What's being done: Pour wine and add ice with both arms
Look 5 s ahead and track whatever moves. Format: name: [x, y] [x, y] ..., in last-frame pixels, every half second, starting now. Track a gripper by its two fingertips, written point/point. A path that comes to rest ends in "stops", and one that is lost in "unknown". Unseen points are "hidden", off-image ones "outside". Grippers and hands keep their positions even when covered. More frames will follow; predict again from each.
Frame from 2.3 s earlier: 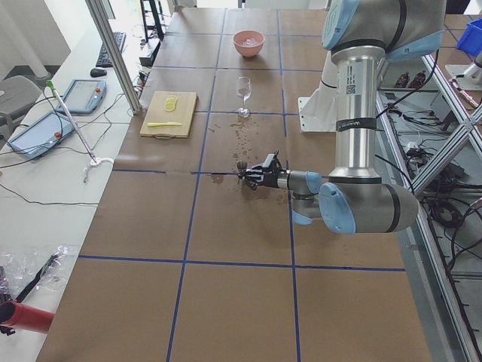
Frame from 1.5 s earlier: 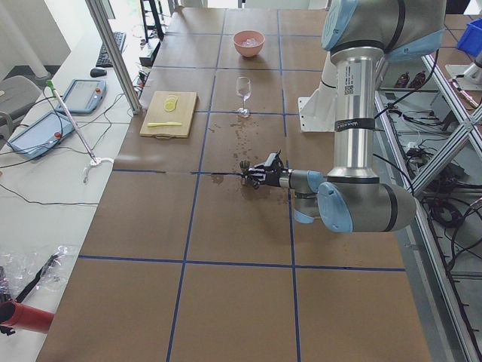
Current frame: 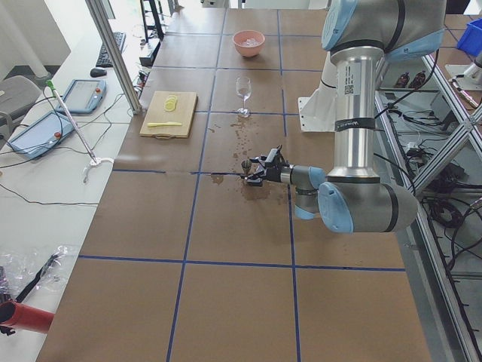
robot's left gripper: [241, 176]/[250, 161] [237, 165]/[246, 150] [218, 157]/[229, 143] [174, 161]/[190, 151] [152, 194]/[170, 181] [170, 246]/[183, 224] [231, 273]/[232, 245] [247, 272]/[245, 244] [237, 268]/[237, 240] [234, 264]/[234, 236] [233, 264]/[234, 236]
robot's right gripper: [244, 5]/outside [244, 5]/outside [244, 5]/outside [244, 5]/outside [244, 6]/outside [245, 7]/[242, 1] [245, 9]/[243, 4] [246, 15]/[242, 10] [247, 33]/[244, 27] [249, 42]/[249, 37] [250, 45]/[251, 41]

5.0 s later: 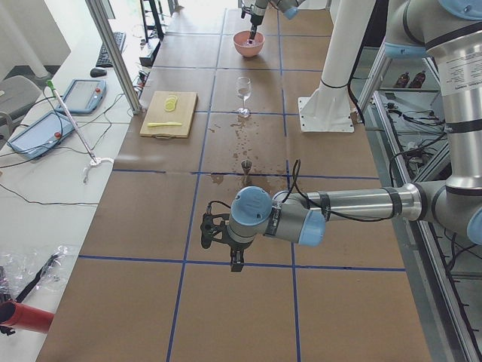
clear ice cube: [250, 42] [249, 40] [249, 37] [247, 39] [244, 43] [246, 60] [247, 71] [246, 76] [246, 80] [246, 78] [245, 85]
robot's right gripper: [250, 45]/[251, 41] [250, 45]/[251, 43] [249, 42]/[249, 40] [245, 41]/[244, 39] [244, 47]/[243, 45] [249, 63]/[248, 60] [246, 77]/[246, 74] [245, 80]/[245, 76] [246, 82]/[246, 73] [244, 76]/[244, 65] [226, 45]/[223, 35]

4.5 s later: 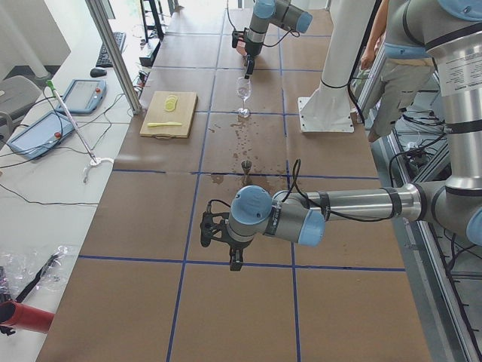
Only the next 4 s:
clear ice cube: [246, 78] [245, 85] [244, 91] [244, 95] stops
robot's left gripper: [233, 263]/[234, 235] [232, 262]/[233, 233] [231, 267]/[235, 239] [243, 276]/[246, 248] [246, 276]/[248, 248] [244, 271]/[247, 243] [242, 266]/[246, 239] stops
robot's right gripper: [244, 76]/[244, 65] [226, 45]/[223, 35] [218, 17]/[213, 9] [228, 5]/outside [244, 6]/outside stops

